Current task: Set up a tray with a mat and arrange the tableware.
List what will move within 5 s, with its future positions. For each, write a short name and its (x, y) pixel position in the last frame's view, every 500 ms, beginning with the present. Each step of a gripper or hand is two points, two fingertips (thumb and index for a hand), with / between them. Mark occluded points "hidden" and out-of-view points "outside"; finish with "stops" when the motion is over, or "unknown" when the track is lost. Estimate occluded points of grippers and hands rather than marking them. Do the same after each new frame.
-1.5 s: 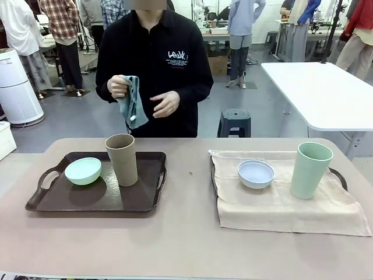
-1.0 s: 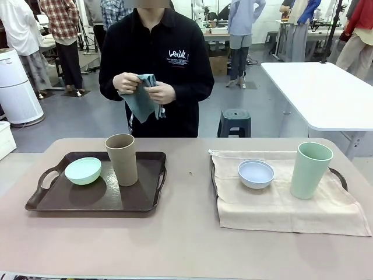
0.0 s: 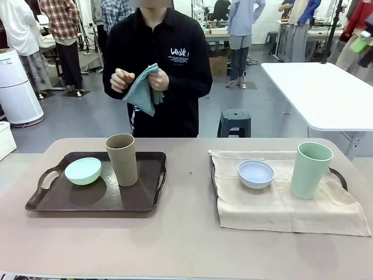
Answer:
teal cloth mat: (143, 90) (146, 93) (148, 96) (149, 98) (149, 99) (148, 100) (149, 101) (146, 103) (141, 101) (133, 96) (130, 94)
hand on the left: (134, 75)/(131, 81) (141, 72)/(138, 79) (148, 68)/(145, 77) (145, 70)/(145, 78) (138, 72)/(143, 80) (132, 74)/(141, 82) (127, 76)/(136, 80) (123, 78)/(124, 82) (113, 74)/(109, 78) (108, 58)/(108, 62) (124, 53)/(129, 60)
hand on the right: (156, 69)/(149, 73) (152, 70)/(148, 75) (149, 71)/(148, 77) (149, 73)/(148, 78) (150, 76)/(147, 80) (154, 78)/(150, 82) (163, 80)/(161, 85) (173, 82)/(170, 87) (179, 86)/(176, 91) (175, 99)/(170, 104) (160, 88)/(156, 93)
robot's left gripper: outside (7, 128)/outside (3, 128)/outside (34, 130)/outside (38, 132)/(1, 131) (41, 124)/(6, 122) (59, 123)/(34, 116) (61, 147)/(35, 145) (62, 149)/(36, 147) (70, 157)/(45, 157) (74, 160)/(49, 161)
robot's right gripper: (354, 65)/(346, 53) (234, 82)/(230, 85) (232, 80)/(229, 83) (172, 112)/(179, 122) (166, 119)/(174, 130) (166, 117)/(173, 129) (165, 141)/(165, 154) (149, 145)/(148, 159) (146, 145)/(146, 159) (128, 153)/(128, 166) (123, 154)/(123, 167)

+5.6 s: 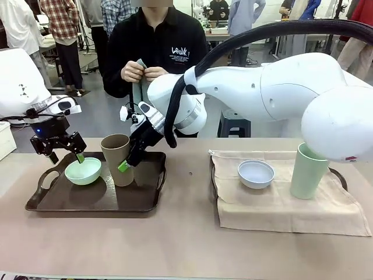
mint green bowl: (83, 171) (83, 171) (83, 171) (84, 171) (85, 171) (86, 171) (72, 150) (51, 121) (46, 120) stops
tall brown cup: (118, 160) (118, 160) (118, 160) (117, 160) (116, 160) (117, 158) (120, 136) (124, 107) stops
teal cloth mat: (143, 96) (147, 97) (151, 97) (146, 99) (142, 101) (144, 105) (146, 110) (145, 112) (135, 111) (108, 130) (97, 167)
hand on the left: (142, 65)/(143, 69) (140, 70)/(140, 75) (138, 75)/(136, 80) (141, 76)/(136, 80) (144, 76)/(136, 81) (144, 77)/(139, 82) (136, 78)/(133, 82) (119, 75)/(116, 80) (87, 73)/(79, 78) (51, 112)/(42, 117) (12, 169)/(7, 170)
hand on the right: (145, 70)/(145, 75) (152, 70)/(152, 75) (160, 71)/(159, 75) (154, 74)/(151, 79) (148, 78)/(143, 84) (149, 78)/(145, 84) (158, 82)/(155, 88) (176, 84)/(174, 89) (192, 83)/(191, 88) (170, 132)/(167, 140) (158, 175)/(156, 182)
robot's left gripper: (81, 162)/(57, 163) (83, 166)/(59, 167) (81, 171)/(62, 172) (75, 173)/(69, 173) (74, 173)/(70, 173) (73, 171)/(72, 172) (69, 162)/(68, 162) (29, 117)/(28, 117) (30, 120)/(29, 120) stops
robot's right gripper: (120, 157)/(120, 170) (120, 157)/(120, 169) (119, 161)/(119, 171) (117, 165)/(117, 170) (116, 167)/(116, 169) (117, 163)/(118, 171) (120, 139)/(122, 152) (127, 107)/(130, 121) stops

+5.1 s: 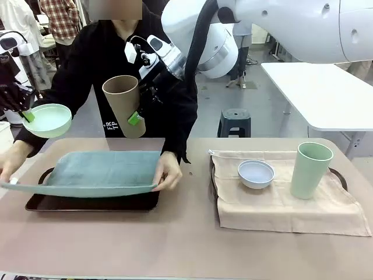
mint green bowl: (47, 121) (47, 121) (47, 121) (47, 121) (48, 123) (48, 125) (58, 141) (67, 156) (78, 162) (86, 165) (86, 168)
tall brown cup: (125, 106) (125, 106) (125, 106) (125, 106) (125, 108) (125, 110) (124, 127) (124, 144) (125, 152) (127, 156) (129, 157)
teal cloth mat: (94, 174) (92, 195) (93, 194) stops
hand on the left: (5, 180)/(0, 181) (26, 178)/(19, 183) (50, 159)/(50, 165) (73, 140)/(81, 146) (111, 134)/(116, 139) (153, 131)/(153, 135) (147, 128)/(147, 133) (142, 125)/(141, 132) (142, 126)/(142, 133) (145, 127)/(144, 134) (150, 125)/(148, 131)
hand on the right: (156, 183)/(153, 190) (161, 173)/(169, 181) (165, 156)/(171, 162) (168, 139)/(172, 142) (169, 134)/(171, 136) (168, 131)/(170, 134) (167, 132)/(169, 135) (166, 133)/(168, 136) (169, 133)/(170, 136) (174, 133)/(176, 137) (187, 134)/(190, 138)
robot's left gripper: (31, 120)/(30, 120) (31, 120)/(30, 120) (31, 120)/(30, 120) (31, 120)/(30, 120) (31, 120)/(30, 120) (32, 125)/(31, 125) (46, 152)/(45, 152) (49, 154)/(48, 154) (68, 163)/(67, 163) (72, 165)/(71, 165) (81, 171)/(62, 171)
robot's right gripper: (128, 108)/(130, 122) (128, 108)/(130, 122) (128, 108)/(130, 122) (128, 108)/(130, 122) (128, 108)/(130, 122) (128, 113)/(131, 127) (128, 136)/(132, 150) (126, 142)/(130, 155) (122, 153)/(127, 166) (126, 156)/(131, 169) (129, 157)/(134, 171)

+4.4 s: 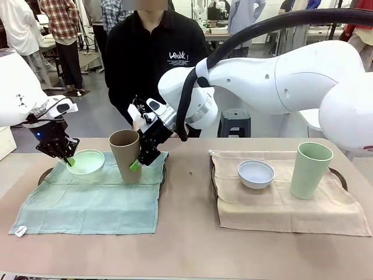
mint green bowl: (86, 164) (86, 168) (86, 171) stops
tall brown cup: (126, 156) (129, 157) (131, 158) (135, 158) stops
hand on the left: (144, 128)/(143, 134) (149, 125)/(147, 132) (153, 122)/(151, 129) (158, 123)/(155, 129) (159, 126)/(157, 130) (159, 128)/(156, 131) (159, 131)/(154, 133) (155, 133)/(150, 135) (155, 136)/(149, 138) (158, 137)/(152, 138) (161, 137)/(157, 138)
hand on the right: (171, 132)/(173, 136) (185, 134)/(187, 138) (198, 135)/(200, 139) (206, 136)/(208, 140) (205, 136)/(208, 140) (205, 136)/(208, 141) (204, 137)/(207, 141) (203, 138)/(206, 142) (205, 138)/(208, 142) outside outside
robot's left gripper: (71, 164)/(71, 164) (80, 171)/(64, 171) (76, 172)/(63, 173) (74, 165)/(49, 167) (63, 152)/(38, 154) (56, 129)/(30, 128) (51, 118)/(20, 115) (51, 119)/(22, 116) (53, 119)/(22, 117) (58, 117)/(25, 119) (45, 91)/(21, 109)
robot's right gripper: (126, 156)/(131, 169) (129, 157)/(134, 171) (134, 154)/(138, 168) (144, 151)/(145, 163) (164, 140)/(155, 148) (192, 140)/(167, 140) (203, 132)/(171, 133) (200, 136)/(169, 135) (224, 115)/(192, 116) (284, 106)/(246, 107) (325, 107)/(292, 90)

